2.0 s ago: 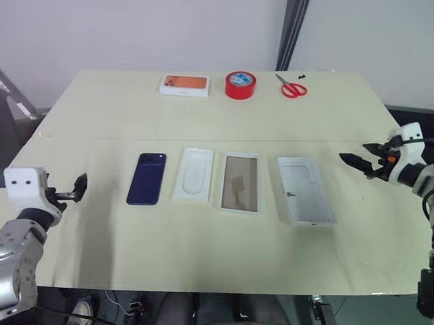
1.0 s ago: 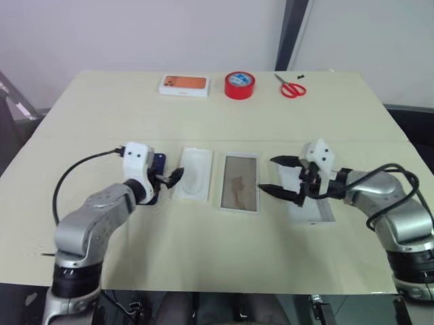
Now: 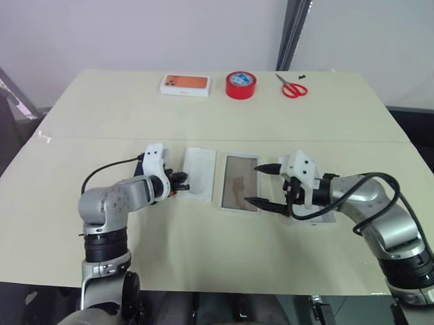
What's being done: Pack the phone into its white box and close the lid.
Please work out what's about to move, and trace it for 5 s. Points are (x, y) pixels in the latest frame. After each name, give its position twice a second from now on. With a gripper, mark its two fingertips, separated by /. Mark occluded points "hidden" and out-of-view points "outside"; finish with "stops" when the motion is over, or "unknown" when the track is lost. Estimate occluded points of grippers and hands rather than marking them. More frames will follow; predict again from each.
white insert tray: (197, 174) (186, 158) (193, 163) (202, 167) (211, 171) (216, 179) stops
white box base with brown interior: (240, 183) (240, 183) (233, 182) (223, 181) (215, 181) stops
left gripper: (187, 175)/(189, 187) (176, 160)/(174, 169) (182, 164)/(180, 173) (191, 167)/(190, 176) (200, 171)/(199, 179) (206, 171)/(200, 177) (170, 173)/(152, 169) (173, 200)/(151, 192) (180, 201)/(165, 190) (172, 192)/(158, 186) (159, 177)/(144, 180)
right gripper: (244, 198)/(254, 169) (241, 228)/(243, 196) (237, 218)/(239, 195) (233, 210)/(237, 185) (232, 202)/(237, 175) (231, 194)/(237, 169) (216, 169)/(214, 167) (216, 174)/(215, 171) (215, 172)/(214, 169) (201, 170)/(200, 167) (191, 174)/(190, 171)

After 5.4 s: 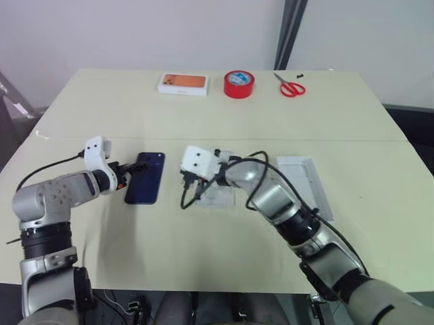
dark blue phone: (145, 178) (158, 180) (166, 182) (165, 183) (169, 181) (193, 171) (211, 167) (218, 175) (219, 177) (220, 178) (237, 191)
white box base with brown interior: (217, 179) (217, 179) (217, 179) (217, 179) (217, 179) (218, 179) (217, 179) (219, 179) (219, 179) (220, 179) (237, 192)
left gripper: (148, 165)/(133, 175) (163, 175)/(148, 184) (169, 181)/(156, 190) (166, 181)/(157, 190) (167, 181)/(164, 186) (189, 171)/(186, 177) (209, 165)/(204, 173) (223, 167)/(207, 178) (213, 172)/(201, 178) (206, 175)/(201, 178) (218, 189)/(216, 191)
right gripper: (183, 178)/(182, 175) (180, 184)/(180, 181) (181, 188)/(181, 185) (180, 189)/(180, 186) (185, 188)/(185, 185) (205, 184)/(206, 181) (227, 182)/(227, 180) (231, 179)/(232, 177) (235, 180)/(235, 178) (239, 183)/(239, 180) (257, 193)/(257, 190)

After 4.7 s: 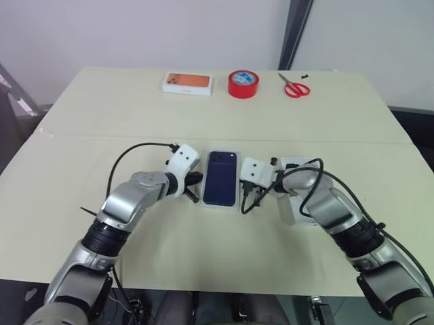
dark blue phone: (220, 178) (248, 200) (257, 207) (257, 207) (256, 206) (254, 206) (254, 206) (254, 206) (254, 206) hidden hidden
white box base with brown interior: (220, 179) (249, 200) (258, 207) (258, 207) (256, 207) (254, 207) (254, 207) (254, 207) (254, 207) (255, 207) hidden
white box lid with blue phone picture: (306, 191) (310, 192) (310, 192) (310, 191) (296, 180) (231, 155) (236, 175) (241, 196) (241, 196) (252, 202) (257, 209)
left gripper: (203, 176)/(201, 178) (228, 198)/(226, 200) (235, 202)/(233, 204) (220, 190)/(218, 192) (215, 185)/(213, 187) (186, 149)/(185, 152) (210, 167)/(208, 170) (233, 186)/(231, 188) (205, 173)/(203, 175) (227, 195)/(225, 196) (232, 202)/(231, 204)
right gripper: (241, 184)/(241, 181) (267, 199)/(267, 196) (277, 204)/(278, 196) (282, 192)/(294, 181) (278, 187)/(282, 184) (227, 161)/(231, 162) (238, 166)/(245, 164) (250, 170)/(259, 167) (271, 182)/(272, 180) (269, 192)/(270, 190) (276, 200)/(277, 198)

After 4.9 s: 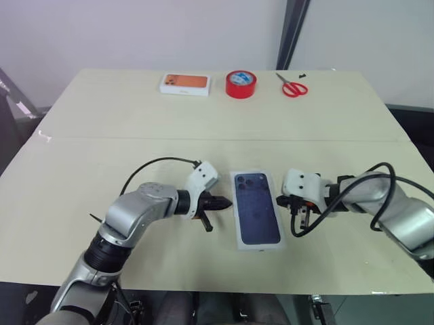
white box lid with blue phone picture: (257, 210) (257, 206) (259, 198) (258, 200) (257, 202) (257, 202) (257, 202) (257, 202) (257, 202) (256, 197) (257, 198)
left gripper: (232, 202)/(231, 204) (233, 200)/(231, 201) (235, 192)/(233, 193) (233, 186)/(231, 187) (230, 179)/(228, 181) (252, 171)/(249, 173) (238, 176)/(235, 178) (219, 187)/(217, 189) (235, 209)/(233, 211) (241, 205)/(240, 207) (240, 208)/(238, 210)
right gripper: (276, 201)/(277, 198) (276, 198)/(277, 196) (277, 193)/(278, 190) (279, 191)/(280, 189) (282, 190)/(283, 188) (264, 211)/(265, 208) (272, 206)/(273, 203) (285, 196)/(286, 194) (278, 211)/(279, 209) (276, 208)/(277, 205) (279, 206)/(280, 203)

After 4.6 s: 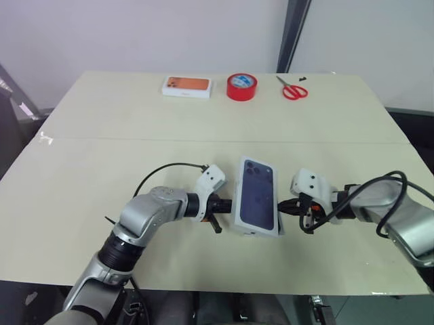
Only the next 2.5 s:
white box lid with blue phone picture: (256, 196) (257, 199) (259, 201) (263, 201) stops
left gripper: (242, 205)/(241, 207) (239, 208)/(237, 210) (238, 210)/(236, 212) (242, 206)/(240, 207) (244, 196)/(242, 198) (251, 176)/(249, 178)
right gripper: (276, 208)/(277, 205) (280, 205)/(281, 203) (283, 203)/(285, 200) (283, 204)/(285, 202) (284, 207)/(285, 204) (279, 215)/(280, 212)

